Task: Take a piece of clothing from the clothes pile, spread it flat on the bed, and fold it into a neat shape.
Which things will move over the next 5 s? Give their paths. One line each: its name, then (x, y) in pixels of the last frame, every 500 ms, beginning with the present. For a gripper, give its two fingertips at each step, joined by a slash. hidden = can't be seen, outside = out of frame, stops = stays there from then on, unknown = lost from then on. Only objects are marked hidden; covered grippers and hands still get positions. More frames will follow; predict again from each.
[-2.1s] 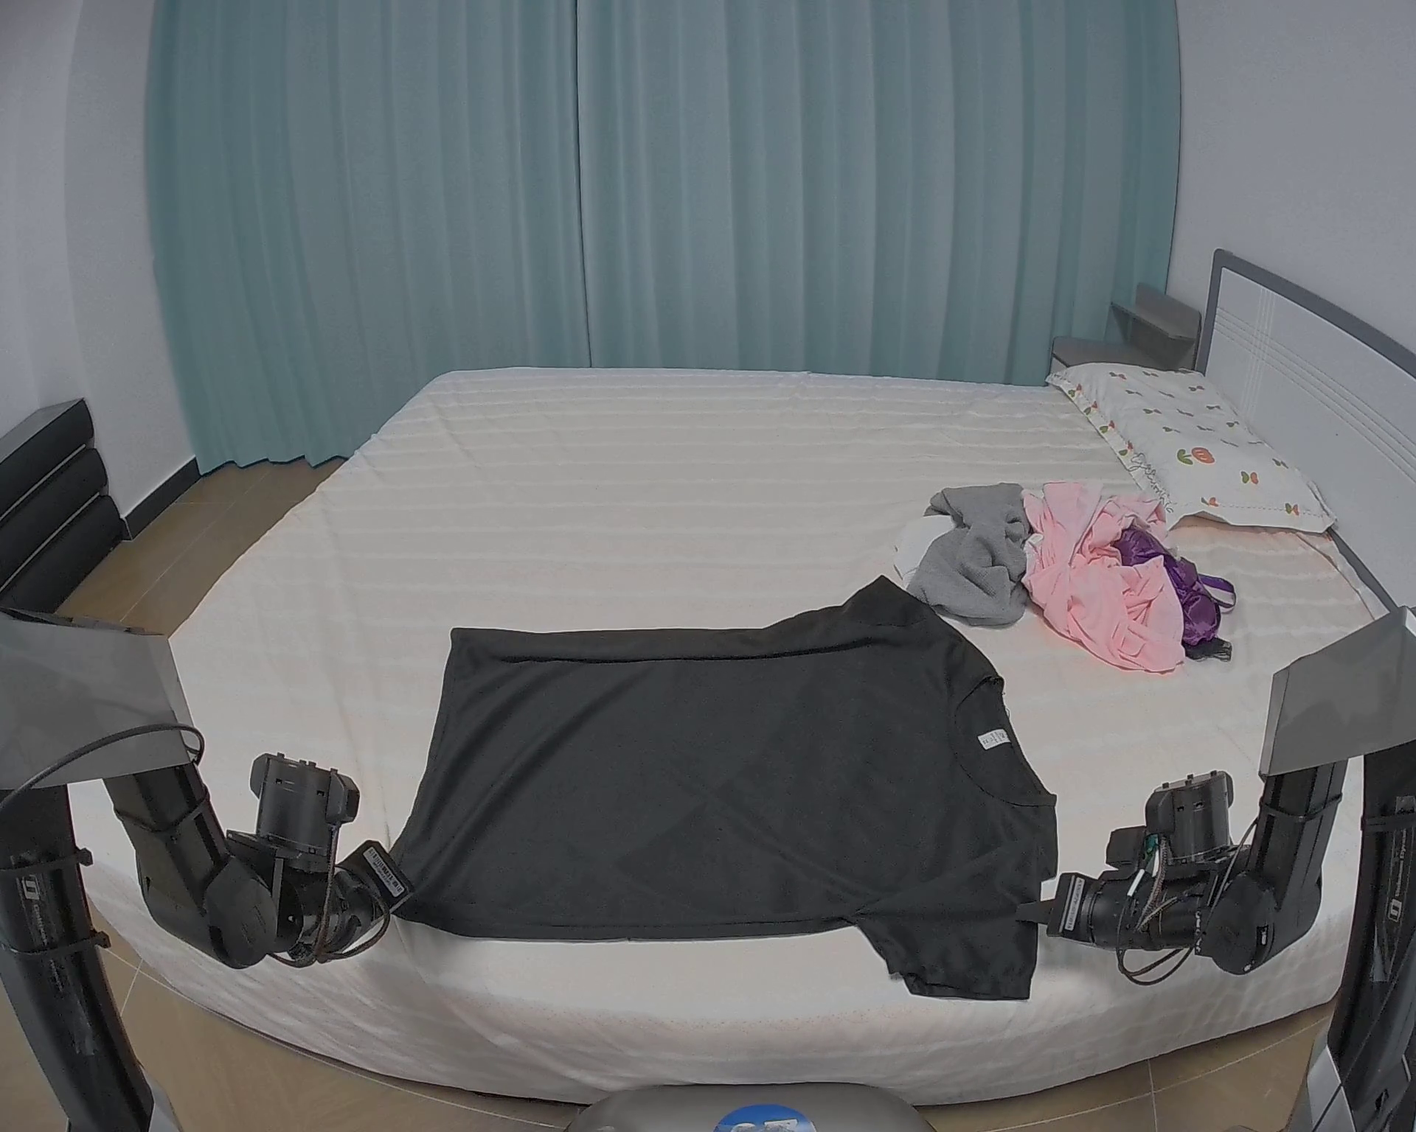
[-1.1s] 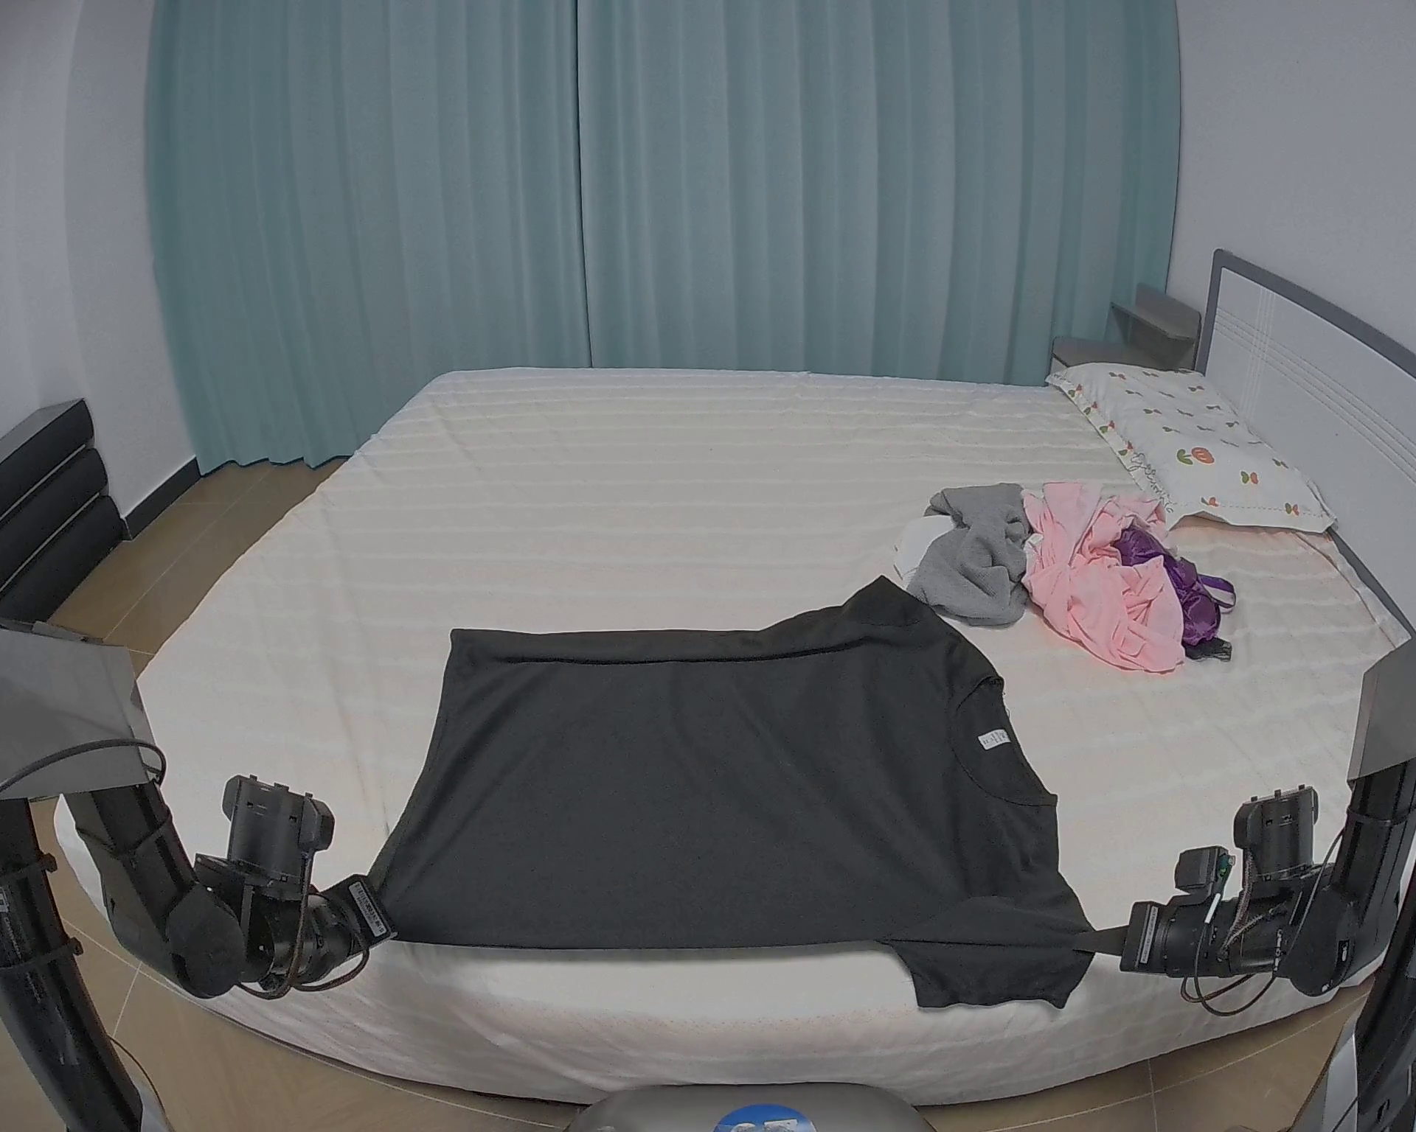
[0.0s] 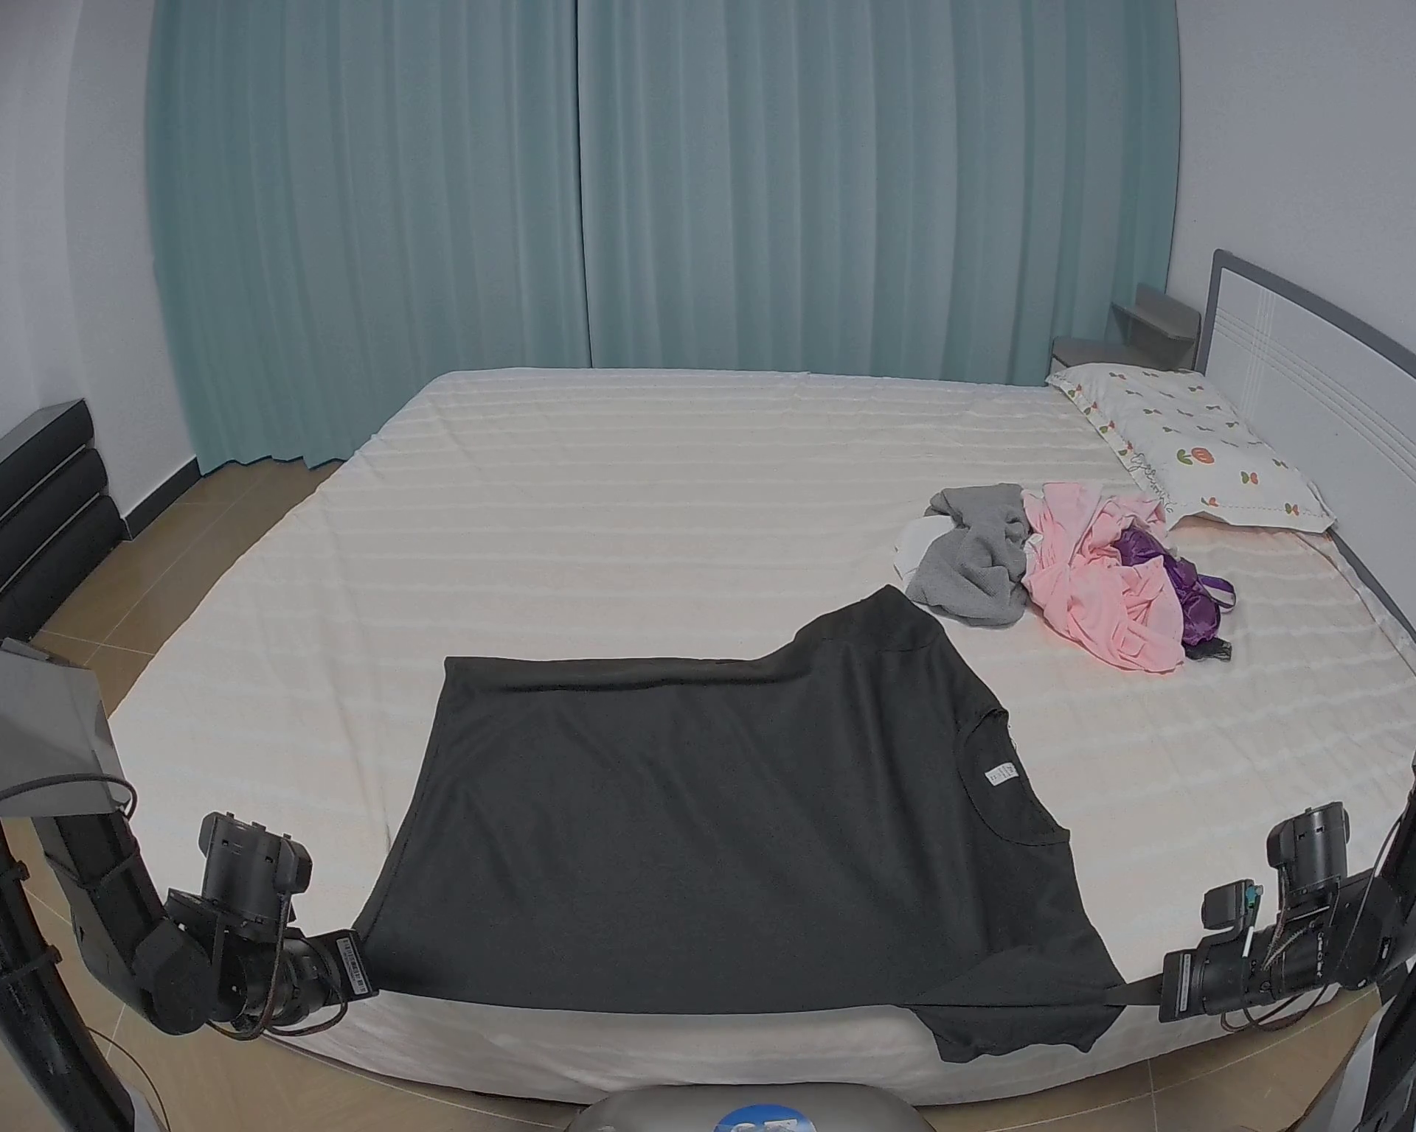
black T-shirt: (748, 840) (748, 856) (749, 871) (751, 863) (744, 832) (741, 817) stops
robot's left gripper: (344, 969)/(350, 968) (336, 989)/(342, 989) (326, 1018)/(332, 1019) (341, 949)/(347, 948) (342, 885)/(348, 884) (353, 859)/(359, 858) (346, 859)/(352, 857) (333, 863)/(339, 862) (367, 832)/(373, 831) (400, 827)/(405, 825) (406, 832)/(433, 823)
robot's right gripper: (1108, 997)/(1111, 997) (1119, 1008)/(1122, 1007) (1135, 1019)/(1138, 1019) (1138, 990)/(1141, 989) (1115, 904)/(1118, 903) (1101, 852)/(1104, 852) (1113, 841)/(1116, 842) (1127, 859)/(1130, 859) (1087, 823)/(1090, 824) (1057, 812)/(1061, 813) (1017, 806)/(1047, 820)

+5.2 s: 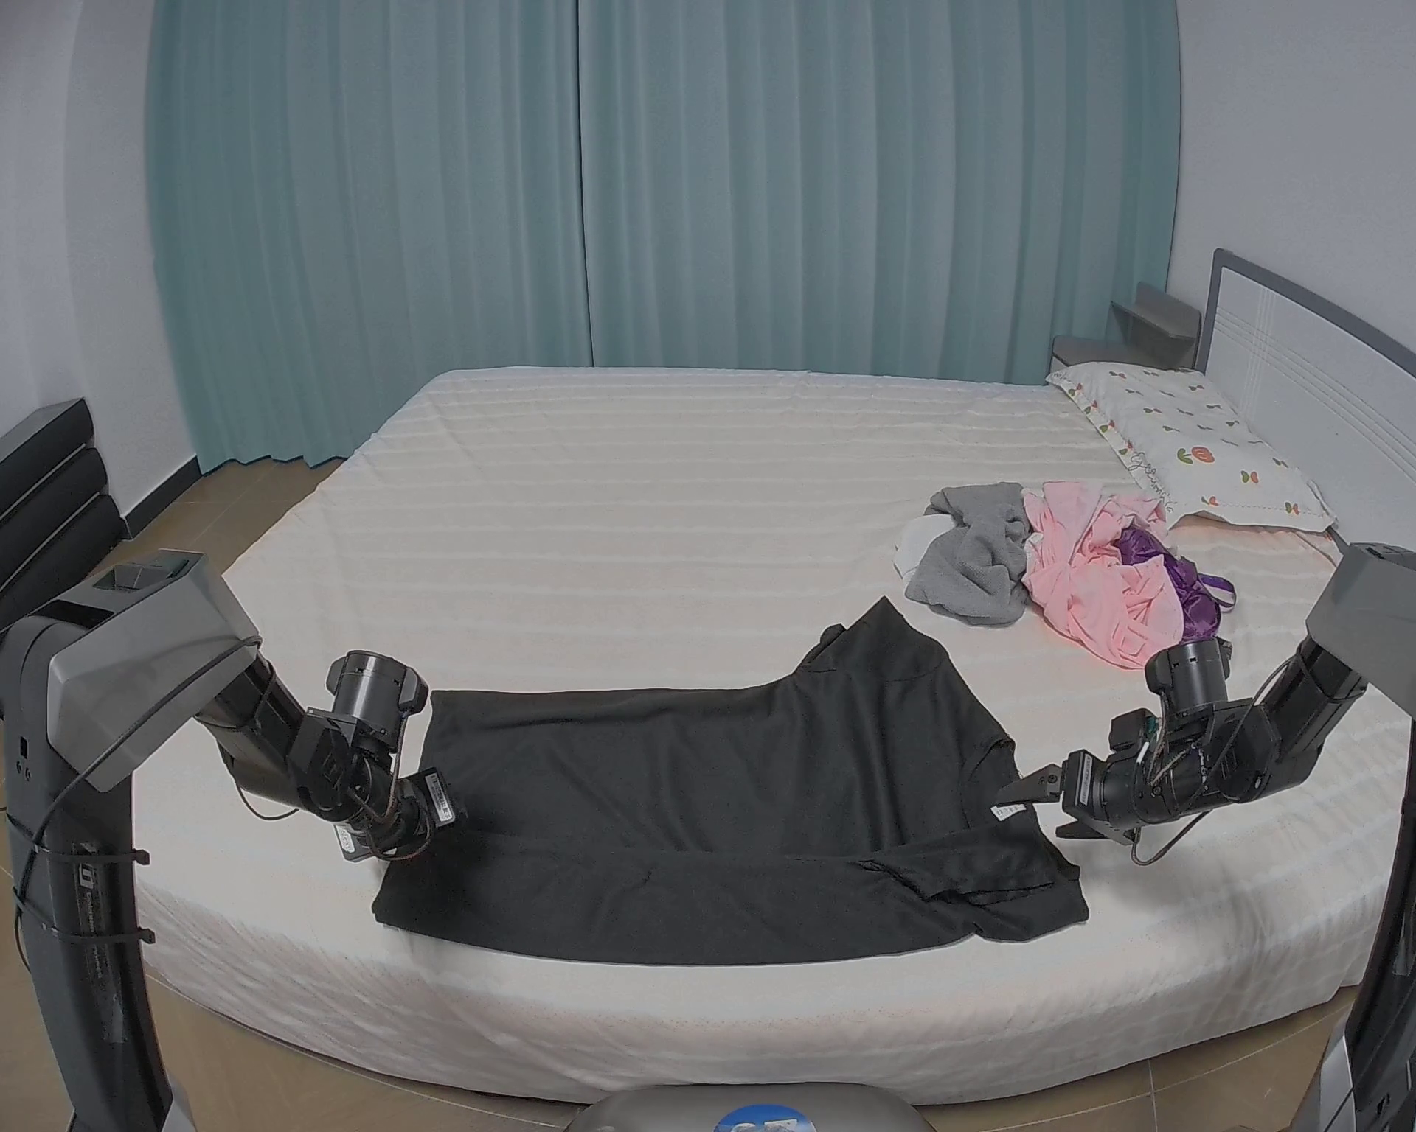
robot's left gripper: (383, 841)/(458, 814) (361, 840)/(444, 793) (395, 888)/(459, 813) (408, 917)/(473, 845) (409, 921)/(473, 849) (408, 921)/(473, 850) (407, 922)/(472, 850) (407, 922)/(472, 850) (407, 922)/(472, 850) (406, 920)/(471, 848) (399, 908)/(462, 835)
robot's right gripper: (1000, 802)/(1059, 832) (975, 811)/(1033, 864) (942, 850)/(1004, 911) (948, 844)/(1008, 906) (952, 838)/(1010, 903) (956, 835)/(1014, 898) (989, 863)/(993, 867) (999, 852)/(1003, 856) (1000, 886)/(1006, 891) (987, 843)/(1052, 899) (1003, 814)/(1061, 876)

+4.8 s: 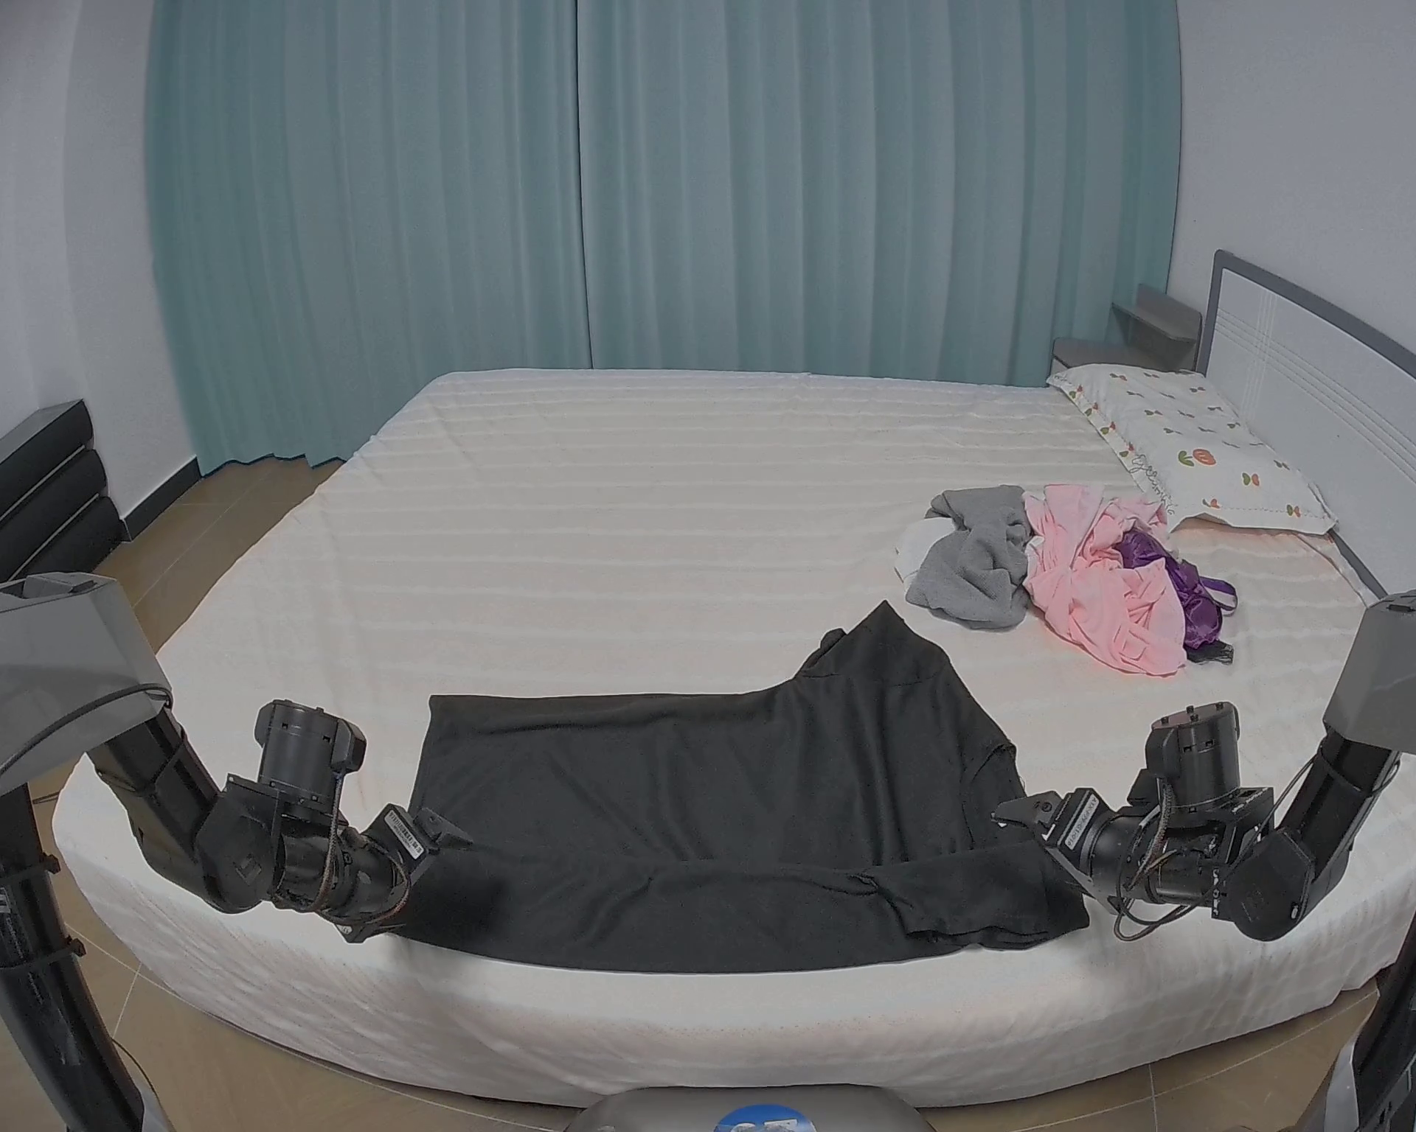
robot's left gripper: (402, 914)/(467, 842) (390, 856)/(454, 786) (392, 829)/(465, 783) (401, 836)/(458, 801) (416, 831)/(420, 829) (386, 823)/(390, 821) (383, 818)/(387, 816) (383, 831)/(427, 802) (398, 837)/(470, 791) (418, 838)/(449, 823) (417, 840)/(422, 838)
robot's right gripper: (1003, 814)/(1064, 874) (1006, 815)/(1061, 877) (1002, 829)/(1059, 889) (1002, 835)/(1059, 894) (1004, 835)/(1060, 894) (996, 832)/(1051, 877) (991, 810)/(1044, 849) stops

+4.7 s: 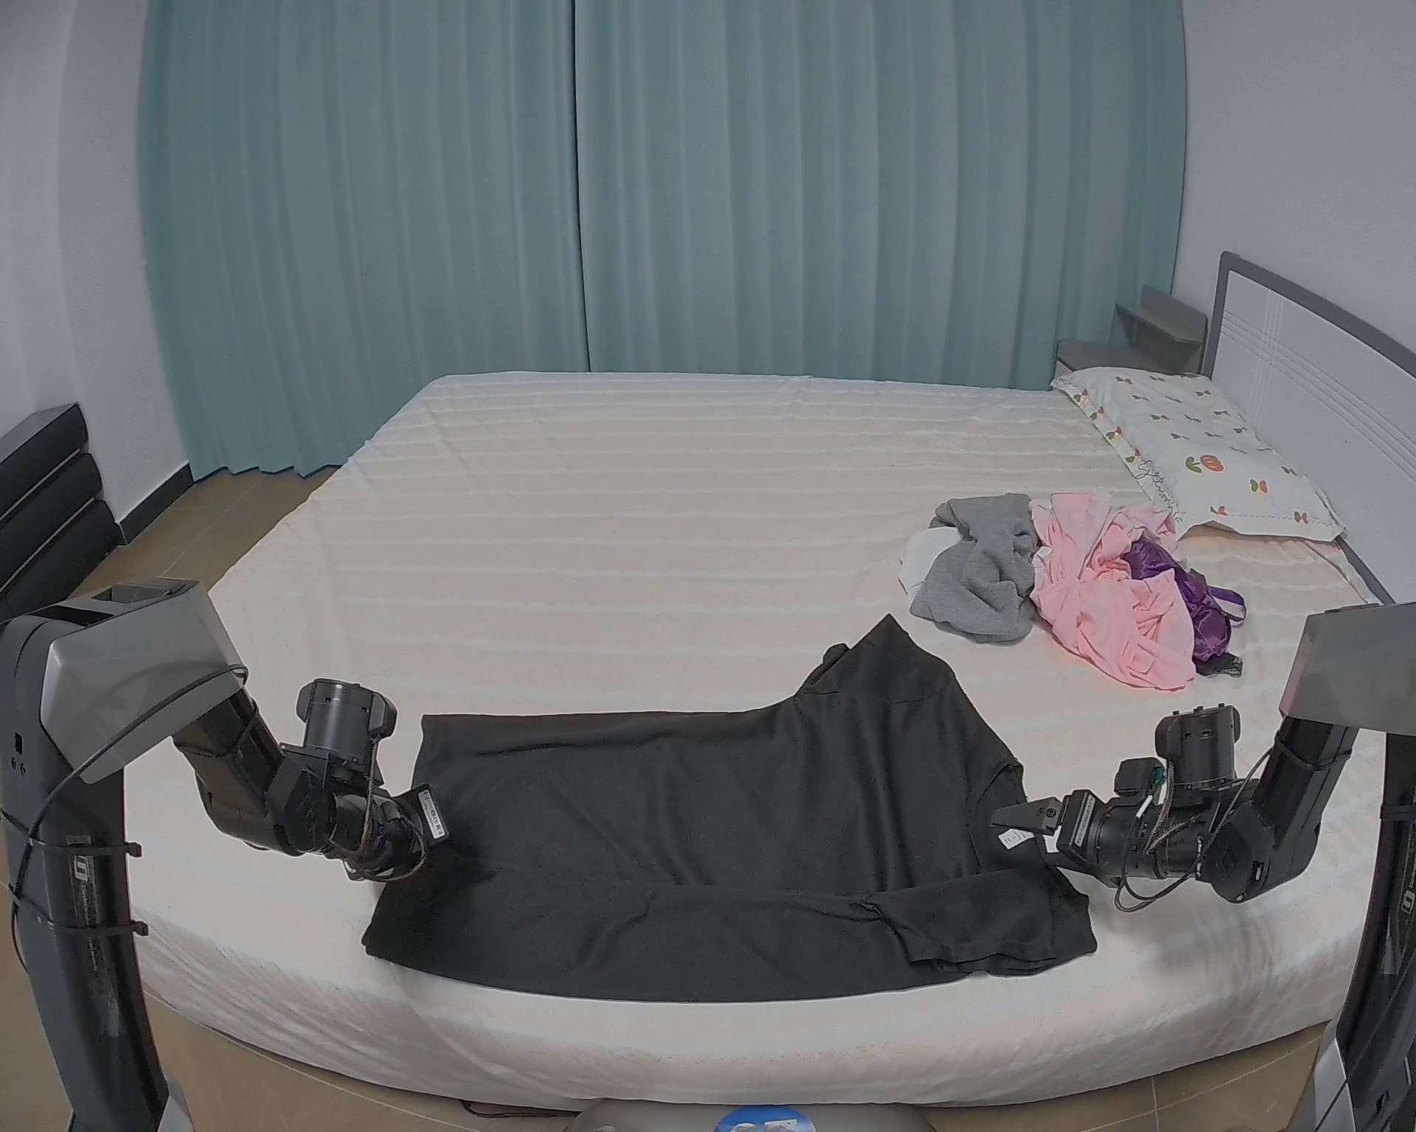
robot's left gripper: (431, 839)/(435, 837) (408, 834)/(412, 832) (407, 831)/(411, 829) (404, 831)/(409, 829) (402, 831)/(407, 829) (389, 834)/(394, 832) (367, 846)/(371, 844) (354, 868)/(358, 865) (339, 867)/(344, 865) (359, 856)/(364, 854) (388, 857)/(393, 855)
robot's right gripper: (995, 820)/(1049, 858) (996, 820)/(1050, 857) (994, 831)/(1051, 858) (993, 842)/(1050, 866) (1024, 864)/(1028, 865) (1045, 846)/(1048, 848) (1074, 829)/(1077, 831) (1098, 833)/(1100, 835) (1109, 833)/(1112, 834) (1079, 814)/(1082, 816) (1049, 817)/(1052, 819)

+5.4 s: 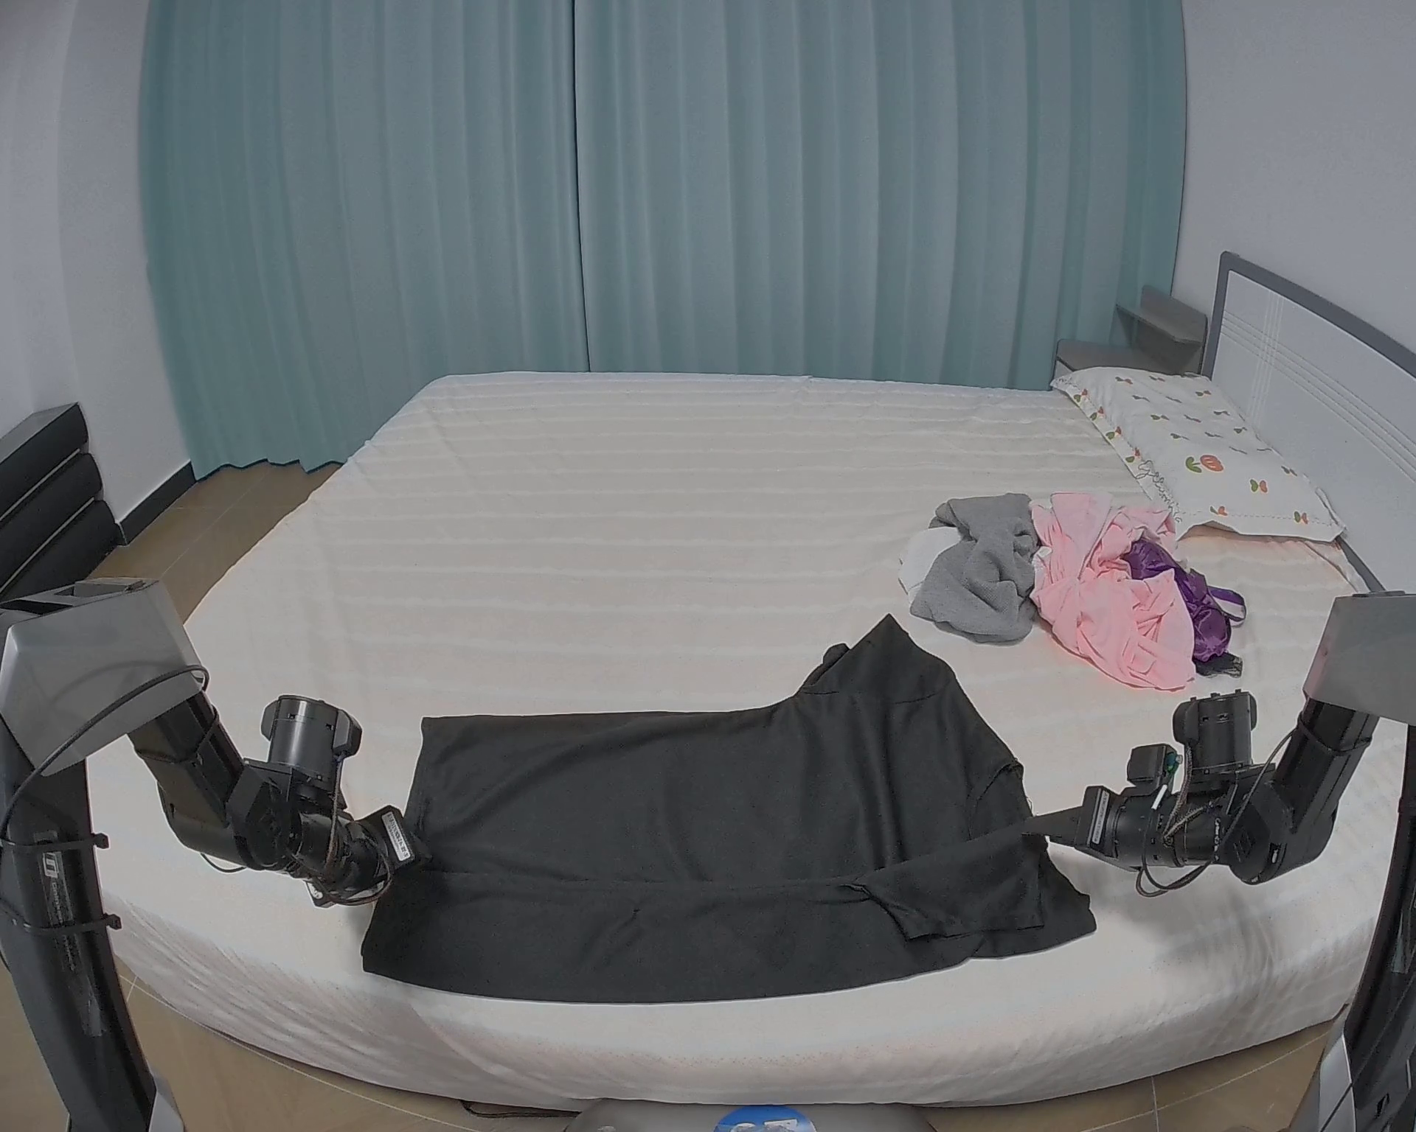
black T-shirt: (739, 840) (739, 840) (737, 869) stops
robot's left gripper: (375, 878)/(424, 854) (365, 880)/(431, 819) (367, 850)/(429, 783) (382, 773)/(441, 705) (415, 728)/(475, 666) (420, 736)/(477, 678) (403, 737)/(460, 685) (411, 752)/(469, 706) (423, 727)/(427, 725) stops
robot's right gripper: (1029, 826)/(1053, 837) (1021, 798)/(1071, 837) (1020, 806)/(1068, 847) (1013, 811)/(1059, 857) (1016, 805)/(1058, 858) (1010, 813)/(1053, 865) (1006, 817)/(1050, 869) (1001, 822)/(1045, 873) (1001, 809)/(1045, 860) (971, 747)/(1022, 799) (917, 647)/(975, 699)

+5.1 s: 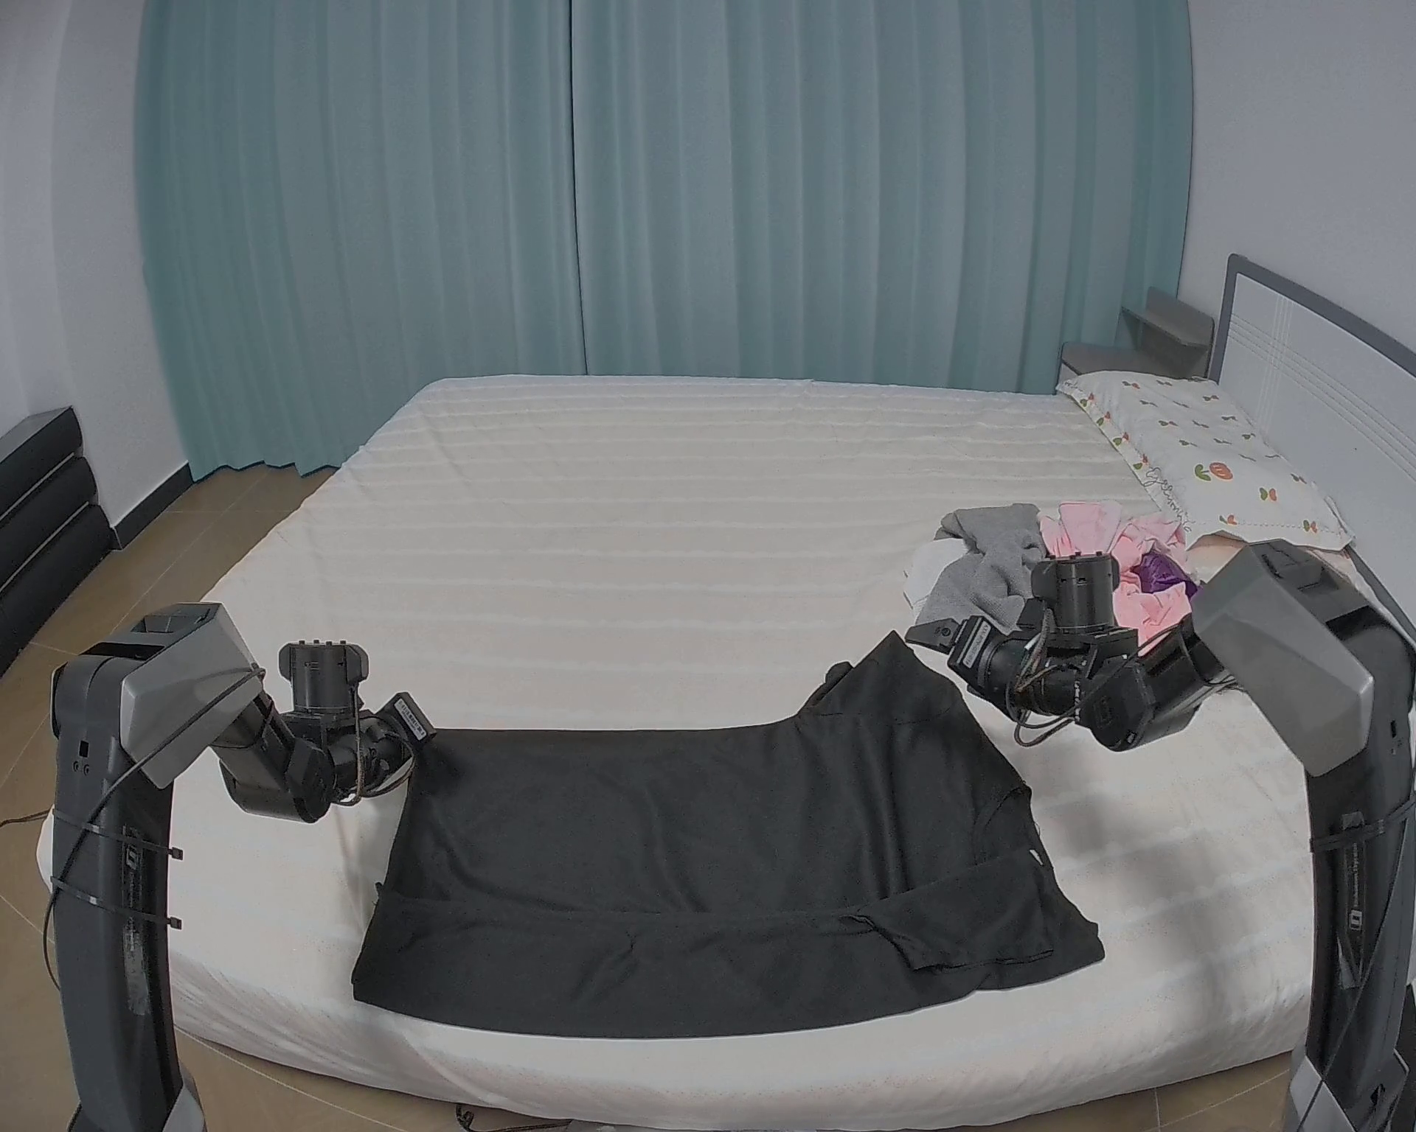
black T-shirt: (735, 867) (735, 867) (735, 866) (735, 865) (735, 859) (735, 860) (732, 871) (727, 886) (726, 901) stops
robot's left gripper: (419, 732)/(422, 729) (419, 732)/(422, 730) (419, 732)/(422, 729) (417, 728)/(420, 725) (400, 717)/(403, 713) (394, 713)/(397, 710) (392, 731)/(395, 729) (378, 751)/(381, 748) (368, 792)/(371, 789) (372, 849)/(389, 839) (348, 823)/(410, 776)
robot's right gripper: (912, 639)/(971, 688) (909, 649)/(969, 691) (919, 665)/(961, 696) (953, 680)/(957, 683) (976, 660)/(979, 663) (989, 655)/(992, 658) (995, 689)/(997, 692) (1017, 721)/(1019, 724) (1035, 780)/(1037, 783) (1035, 823)/(1043, 827) (1010, 752)/(1061, 797)

